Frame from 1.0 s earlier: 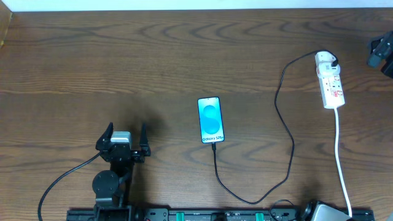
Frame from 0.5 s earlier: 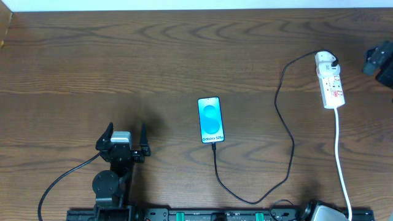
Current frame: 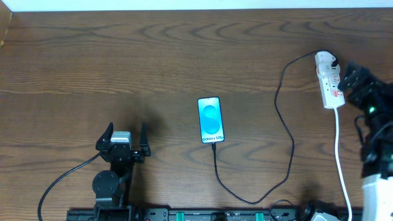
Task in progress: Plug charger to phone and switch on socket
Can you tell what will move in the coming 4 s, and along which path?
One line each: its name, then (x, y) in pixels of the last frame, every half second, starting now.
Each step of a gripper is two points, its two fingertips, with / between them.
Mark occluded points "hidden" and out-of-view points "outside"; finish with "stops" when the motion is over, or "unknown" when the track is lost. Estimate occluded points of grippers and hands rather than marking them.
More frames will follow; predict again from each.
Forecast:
robot's right gripper: (348, 63)/(377, 80) (321, 89)/(347, 95) (303, 111)/(333, 115) (304, 118)/(336, 124) (303, 120)/(338, 123) stops

